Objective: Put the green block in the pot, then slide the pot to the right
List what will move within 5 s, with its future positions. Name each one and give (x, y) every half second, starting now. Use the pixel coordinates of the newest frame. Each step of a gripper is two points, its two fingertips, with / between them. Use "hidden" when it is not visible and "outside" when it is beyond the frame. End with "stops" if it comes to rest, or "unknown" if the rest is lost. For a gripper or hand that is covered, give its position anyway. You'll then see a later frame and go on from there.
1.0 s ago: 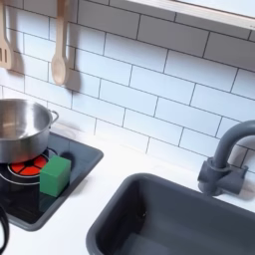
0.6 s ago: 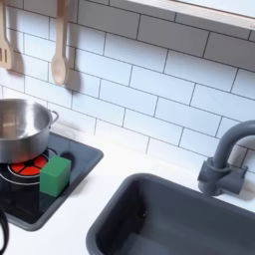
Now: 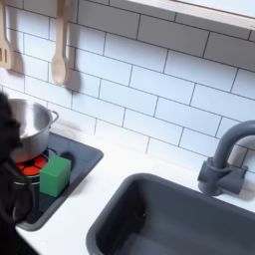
green block: (55, 176) (55, 176) hidden (55, 176) (55, 176) (55, 176) (55, 176) (55, 176) (55, 176) (56, 177) (60, 180)
black robot gripper: outside outside (6, 195)/(59, 213) (17, 172)/(66, 187) (24, 158)/(68, 173) (31, 156)/(71, 170) (33, 162)/(72, 177) (33, 170)/(72, 185) (35, 179)/(74, 192) (39, 186)/(72, 198) (44, 190)/(70, 199)

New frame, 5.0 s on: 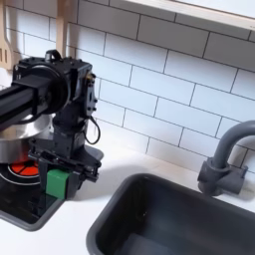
green block: (60, 180) (59, 171) (53, 149) (40, 126) (24, 109) (11, 107) (1, 113) (3, 127) (7, 130) (16, 138) (25, 147)
silver metal pot: (17, 131) (17, 131) (17, 131) (17, 131) (17, 131) (17, 131) (17, 131) (17, 131) (19, 133) (25, 139) (31, 145)
black robot gripper: (44, 190)/(70, 199) (43, 182)/(70, 190) (38, 158)/(66, 167) (25, 135)/(53, 143) (8, 117)/(36, 125) (1, 109)/(23, 117) (0, 108)/(14, 115) (0, 110)/(19, 120) (1, 126)/(23, 135) (3, 138)/(33, 147) (6, 150)/(44, 159)

